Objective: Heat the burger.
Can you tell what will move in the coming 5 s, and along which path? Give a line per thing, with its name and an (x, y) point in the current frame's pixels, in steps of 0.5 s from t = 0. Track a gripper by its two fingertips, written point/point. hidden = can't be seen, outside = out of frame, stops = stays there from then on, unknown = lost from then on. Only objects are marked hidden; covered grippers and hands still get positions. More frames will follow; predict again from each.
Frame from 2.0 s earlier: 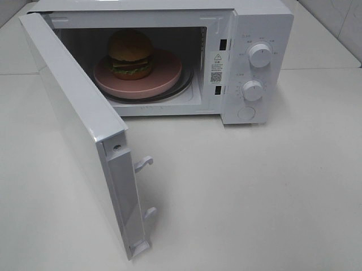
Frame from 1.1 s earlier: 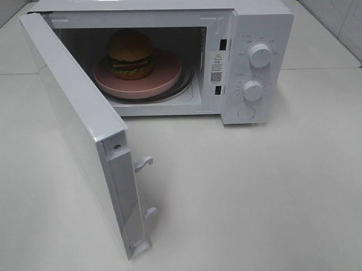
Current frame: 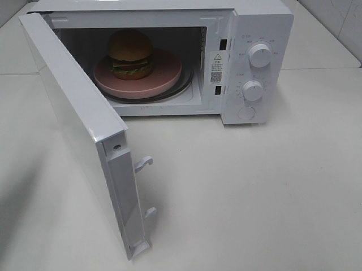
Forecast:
white microwave door: (85, 130) (85, 130) (85, 130) (106, 116) (118, 102) (126, 88) (133, 74) (134, 71) stops
left gripper: outside (11, 90)/(14, 95) (48, 95)/(51, 99) (64, 92)/(67, 96) (80, 86)/(83, 90) (96, 78)/(99, 82) (112, 70)/(114, 74) (122, 56)/(124, 60) (135, 51)/(137, 55) (146, 54)/(148, 58) (152, 56)/(155, 59)

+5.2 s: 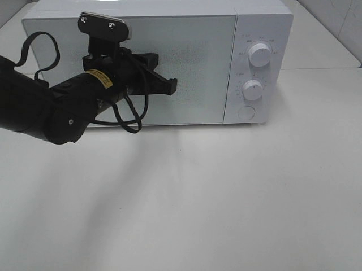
left gripper: (154, 56)/(157, 60) (174, 54)/(177, 58) (192, 53)/(195, 55) (185, 76)/(191, 80) (165, 93)/(173, 98) (80, 84)/(88, 88) (0, 89)/(4, 93) outside outside outside outside

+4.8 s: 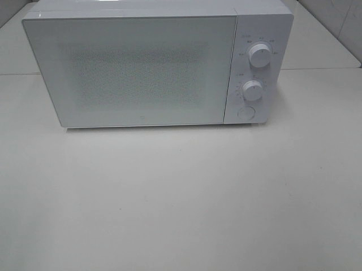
right gripper: outside outside outside outside outside outside outside (317, 68)/(345, 70) (267, 92)/(304, 93) (247, 89)/(283, 90) (237, 88)/(272, 89)

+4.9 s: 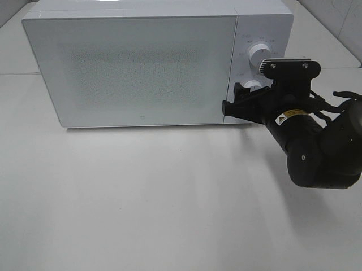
right gripper: (238, 87)/(273, 88) (234, 90)/(269, 91) (232, 89)/(268, 89) (237, 87)/(265, 92) (242, 85)/(261, 94) (247, 83)/(257, 98) (255, 81)/(249, 102) (257, 81)/(246, 101) (258, 81)/(246, 100) (252, 79)/(238, 100) (247, 76)/(231, 104)

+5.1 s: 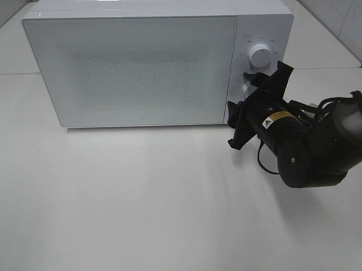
right gripper: (247, 76)/(230, 104) (247, 77)/(235, 105) (249, 89)/(256, 104) (252, 100)/(277, 103) (267, 112)/(302, 105) (333, 125)/(345, 123) outside outside outside outside outside

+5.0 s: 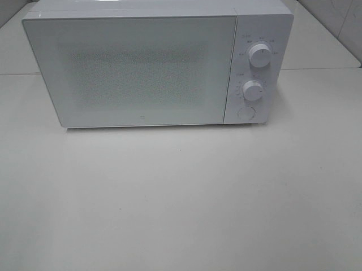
right gripper: outside outside outside outside (350, 91)/(348, 95) (330, 112)/(329, 116) (295, 117)/(294, 122) (276, 113)/(275, 117) (254, 115)/(253, 119) (245, 111)/(244, 115) (244, 113)/(243, 117)

